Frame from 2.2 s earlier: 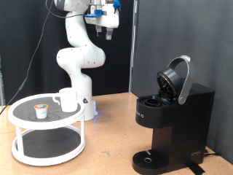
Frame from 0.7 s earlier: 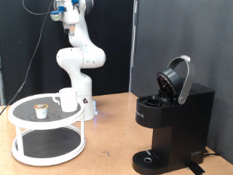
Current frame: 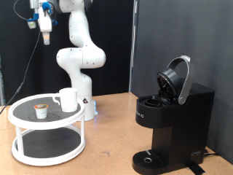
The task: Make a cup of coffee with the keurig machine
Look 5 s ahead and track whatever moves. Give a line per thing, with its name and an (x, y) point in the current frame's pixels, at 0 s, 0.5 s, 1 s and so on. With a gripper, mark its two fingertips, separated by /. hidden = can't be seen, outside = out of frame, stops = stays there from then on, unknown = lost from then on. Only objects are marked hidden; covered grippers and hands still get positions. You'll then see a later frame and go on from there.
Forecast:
white coffee pod with orange rim: (41, 111) (41, 111) (41, 111) (41, 111) (41, 111) (41, 111) (41, 111) (41, 111) (41, 107) (42, 99) (47, 90)
gripper: (45, 42)/(46, 44) (41, 45)/(42, 48) (37, 52)/(38, 55) (37, 70)/(39, 75) (38, 87)/(40, 93) (39, 98)/(41, 104) (40, 104)/(42, 111) (41, 107)/(42, 113) (41, 108)/(42, 111) (39, 94)/(39, 96) (47, 89)/(48, 91)

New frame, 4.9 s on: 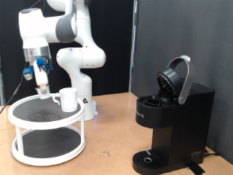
white coffee pod with orange rim: (43, 92) (63, 84) (80, 78) (99, 71) (107, 67) (126, 68) (141, 68) (146, 77) (150, 85) (149, 92) (148, 96)
gripper: (42, 90)/(43, 93) (67, 82)/(69, 83) (83, 75)/(85, 76) (98, 71)/(100, 71) (106, 67)/(108, 67) (124, 68)/(128, 68) (138, 67)/(143, 68) (143, 75)/(148, 76) (147, 84)/(153, 86) (147, 91)/(152, 93) (145, 95)/(150, 97)

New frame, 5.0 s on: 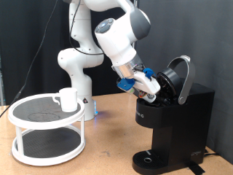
white coffee pod with orange rim: (148, 96) (151, 100) (153, 103) stops
gripper: (145, 95)/(150, 97) (146, 95)/(151, 98) (144, 93)/(155, 98) (143, 88)/(154, 92) (144, 83)/(153, 85) (140, 65)/(147, 64) (137, 57)/(144, 55) (151, 46)/(160, 44) (170, 41)/(181, 40) (187, 40)/(201, 40) (200, 45)/(216, 45)

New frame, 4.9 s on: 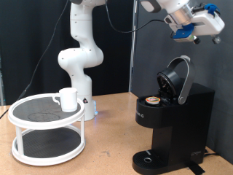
black Keurig lid with silver handle: (175, 80) (175, 80) (175, 80) (175, 80) (173, 80) (169, 82) (166, 86) (162, 91) (161, 93) (160, 95) (159, 97)
gripper: (199, 43)/(214, 43) (201, 50)/(212, 50) (198, 56)/(199, 56) (192, 59)/(192, 59) (184, 57)/(184, 57) (174, 58)/(174, 58) (158, 65)/(158, 65) (149, 73)/(149, 73) (139, 90)/(139, 90) (137, 98)/(137, 98) (135, 98)/(135, 98)

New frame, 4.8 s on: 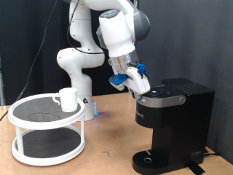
gripper: (136, 98)/(136, 98) (135, 97)/(135, 97) (131, 90)/(131, 90) (129, 89)/(129, 89) (120, 88)/(120, 88) (115, 85)/(115, 85) (105, 76)/(105, 76) (94, 69)/(94, 69) (84, 64)/(84, 64) (67, 62)/(67, 62) (60, 63)/(60, 63)

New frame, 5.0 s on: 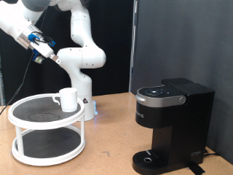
white mug: (67, 100) (67, 100) (67, 100) (67, 100) (67, 100) (67, 99) (67, 99) (68, 94) (68, 82) (74, 80) (87, 90)
gripper: (60, 63)/(60, 63) (58, 67)/(58, 67) (58, 80)/(58, 81) (58, 89)/(58, 92) (58, 93)/(58, 97) (57, 95)/(57, 98) (56, 97)/(56, 98) (57, 94)/(57, 94) (57, 82)/(57, 82) (63, 81)/(63, 81) (75, 87)/(75, 87)

